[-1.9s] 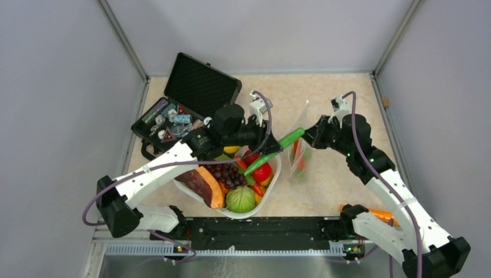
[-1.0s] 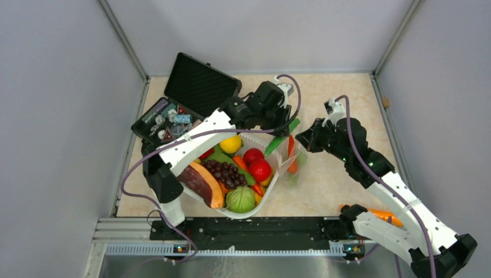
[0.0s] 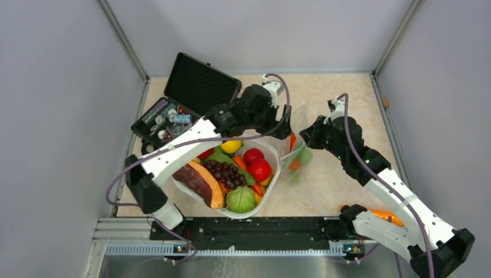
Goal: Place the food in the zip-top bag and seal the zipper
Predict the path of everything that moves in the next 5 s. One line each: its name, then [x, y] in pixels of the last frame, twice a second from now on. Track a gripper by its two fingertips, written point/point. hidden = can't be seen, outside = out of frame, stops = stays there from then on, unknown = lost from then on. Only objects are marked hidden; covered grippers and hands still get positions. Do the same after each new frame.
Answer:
yellow lemon: [231, 144] [231, 144] [231, 144] [232, 138] [231, 134] [230, 126] [262, 120] [284, 135] [287, 133] [288, 131] [295, 135]
robot's left gripper: [270, 125]/[291, 132] [232, 117]/[255, 120] [218, 133]/[241, 137] [218, 143]/[239, 148] [220, 142]/[237, 146] [220, 132]/[238, 134] [259, 121]/[269, 129] [287, 136]/[294, 147] [283, 132]/[295, 142] [280, 131]/[294, 141] [278, 131]/[296, 143]
robot's right gripper: [301, 132]/[302, 132] [308, 120]/[309, 119] [301, 129]/[301, 129] stops

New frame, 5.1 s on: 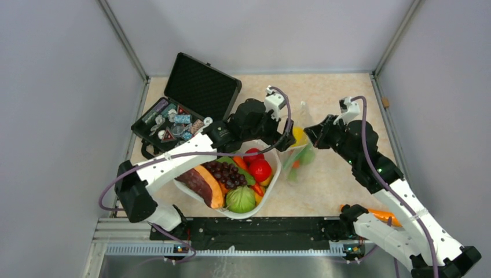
long bright green cucumber: [295, 157] [297, 152] [298, 151] [305, 154] [307, 159] [305, 160] [305, 160] [304, 160] [302, 160] [297, 161] [297, 161]
yellow lemon: [298, 137] [304, 130] [307, 131] [311, 132] [307, 133] [305, 136] [305, 136] [304, 136] [302, 137] [297, 137] [298, 136]
smooth red tomato: [260, 170] [260, 170] [260, 170] [260, 170] [260, 170] [260, 170] [261, 168] [261, 162] [263, 145] [274, 133] [281, 134]
small red-orange chili pepper: hidden hidden hidden [299, 141] [299, 144] [296, 146] [295, 146] [294, 146] [292, 147] [287, 148] [288, 149]
round green fruit: [308, 156] [314, 150] [307, 152] [311, 156] [314, 158] [310, 161] [309, 161] [309, 162] [306, 163] [300, 164] [300, 164]
robot's left gripper: [277, 128]/[295, 140] [247, 115]/[269, 126] [234, 119]/[258, 127] [230, 121]/[253, 128] [251, 145]/[266, 161] [253, 158]/[266, 175] [255, 164]/[265, 176] [256, 156]/[266, 169] [257, 139]/[269, 152] [268, 127]/[280, 139] [282, 128]/[291, 140]
robot's right gripper: [306, 128]/[306, 128] [301, 126]/[302, 126] [315, 139]/[315, 139] [319, 117]/[319, 117] [313, 130]/[314, 130] [311, 132]/[311, 132] [310, 132]/[311, 132] [310, 131]/[310, 131] [308, 132]/[308, 132] [304, 133]/[304, 133] [300, 135]/[300, 135]

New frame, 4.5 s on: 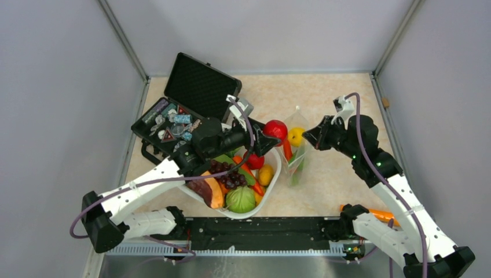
clear zip-top bag: [295, 146] [295, 146] [295, 147] [298, 145] [300, 143] [306, 141] [303, 143] stops
yellow lemon: [297, 137] [298, 136] [299, 135] [302, 134] [305, 132] [316, 137] [311, 135] stops
smooth red tomato: [275, 132] [281, 134] [288, 137] [294, 139] [297, 143] [302, 138] [306, 139] stops
red tomato with green stem: [254, 158] [254, 158] [254, 158] [254, 158] [254, 158] [254, 158] [254, 158] [254, 158] [254, 158] [254, 156] [256, 148]
small red-orange chili pepper: [287, 148] [288, 149] [289, 150] [292, 147] [293, 143] stops
round green fruit: [300, 164] [300, 164] [300, 164] [307, 161] [311, 158] [306, 162] [309, 161] stops
robot's left gripper: [269, 127]/[281, 139] [283, 128]/[292, 140] [282, 132]/[293, 142] [284, 134]/[296, 144] [277, 128]/[292, 142] [244, 120]/[265, 130] [245, 144]/[264, 157] [248, 151]/[265, 163] [248, 152]/[264, 163] [250, 155]/[259, 161] [247, 142]/[260, 150]
robot's right gripper: [304, 133]/[304, 133] [300, 135]/[300, 135] [304, 133]/[304, 133] [305, 134]/[305, 133] [309, 130]/[309, 130] [316, 121]/[317, 121] [314, 129]/[315, 129] stops

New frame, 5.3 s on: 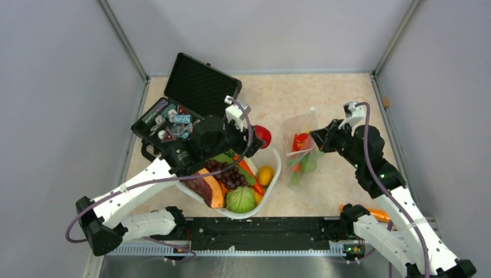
long bright green cucumber: [305, 160] [296, 164] [295, 164] [297, 160] [299, 161] [299, 162] [300, 159] [301, 157] [309, 156] [311, 158] [307, 162]
yellow lemon: [308, 137] [298, 138] [297, 138] [302, 136] [302, 135] [301, 134] [300, 130] [299, 126] [310, 126] [310, 131] [301, 137]
smooth red tomato: [305, 143] [294, 145] [293, 146] [297, 143] [299, 142] [300, 142] [302, 139] [304, 135] [313, 133] [314, 134] [309, 139]
red tomato with green stem: [259, 137] [278, 130] [287, 136] [289, 143] [289, 150] [288, 151] [292, 149] [295, 147] [300, 147] [300, 149] [296, 153]
small red-orange chili pepper: [296, 144] [286, 150] [285, 150] [288, 148] hidden [288, 145] hidden hidden [303, 134] [299, 137] [293, 143]
round green fruit: [309, 164] [302, 164] [302, 164] [308, 161] [311, 160] [307, 160] [307, 157] [306, 154] [317, 154] [319, 157] [313, 162]
small carrot with green leaves: [297, 169] [293, 172] [292, 172] [298, 169] [302, 169] [298, 170] [298, 167] [297, 164] [305, 162] [306, 164] [300, 169]
robot's left gripper: [252, 133]/[264, 141] [271, 125]/[281, 135] [285, 129]/[294, 138] [283, 139]/[292, 146] [280, 139]/[293, 152] [261, 130]/[279, 141] [271, 140]/[273, 141] [289, 134]/[289, 134] [292, 138]/[292, 138] [289, 131]/[289, 131] [286, 133]/[286, 134]
robot's right gripper: [311, 131]/[311, 131] [303, 134]/[303, 134] [299, 135]/[300, 135] [304, 131]/[305, 131] [304, 131]/[304, 131] [305, 132]/[305, 132] [305, 133]/[305, 132] [318, 129]/[318, 129] [317, 133]/[318, 133] [312, 133]/[313, 133] [311, 131]/[311, 131]

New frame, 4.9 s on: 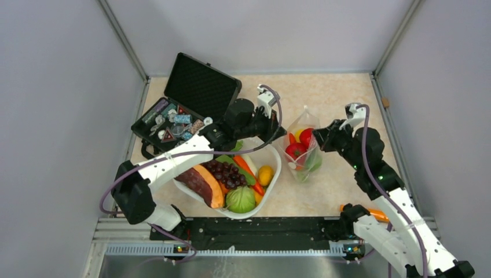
dark green gourd: [233, 167] [233, 167] [233, 167] [233, 167] [233, 167] [234, 166] [233, 159] [232, 148] [236, 144] [245, 142] [245, 140]
robot's left gripper: [286, 132]/[286, 132] [262, 130]/[279, 142] [240, 129]/[259, 140] [237, 149]/[252, 163] [245, 165]/[252, 182] [249, 167]/[253, 183] [250, 162]/[250, 163] [247, 137]/[248, 139] [243, 129]/[248, 135] [246, 146]/[253, 161] [259, 163]/[265, 176]

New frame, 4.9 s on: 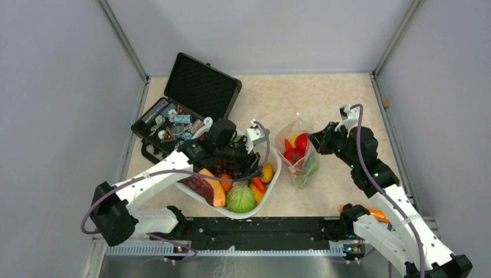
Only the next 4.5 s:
long bright green cucumber: [305, 166] [305, 166] [305, 166] [305, 166] [305, 166] [305, 166] [305, 166] [308, 164] [312, 161] [313, 158]
orange-yellow oval fruit: [265, 173] [266, 172] [266, 171] [264, 163] [263, 156] [267, 142] [283, 135] [289, 141] [288, 146] [288, 146]
dark green gourd: [245, 140] [245, 139] [245, 139] hidden hidden [239, 151] [241, 150] [244, 148] [246, 146] [248, 143]
round green fruit: [310, 165] [310, 165] [310, 165] [310, 165] [310, 165] [310, 165] [310, 165] [315, 162] [320, 159] [322, 157]
small carrot with green leaves: [298, 173] [298, 173] [298, 173] [298, 173] [298, 173] [298, 173] [298, 173] [305, 171] [311, 168] [314, 166]
robot's left gripper: [258, 162]/[263, 175] [263, 168]/[269, 181] [264, 170]/[267, 175] [261, 158]/[264, 163] [259, 153]/[262, 158] [259, 142]/[262, 147] [277, 128]/[280, 133] [280, 128]/[291, 144] [254, 118]/[271, 138] [248, 135]/[264, 154]
robot's right gripper: [309, 135]/[309, 135] [309, 135]/[309, 135] [309, 135]/[309, 135] [309, 135]/[309, 135] [309, 135]/[309, 135] [309, 135]/[309, 135] [308, 135]/[308, 135] [310, 135]/[310, 135] [323, 125]/[323, 125] [313, 128]/[313, 128]

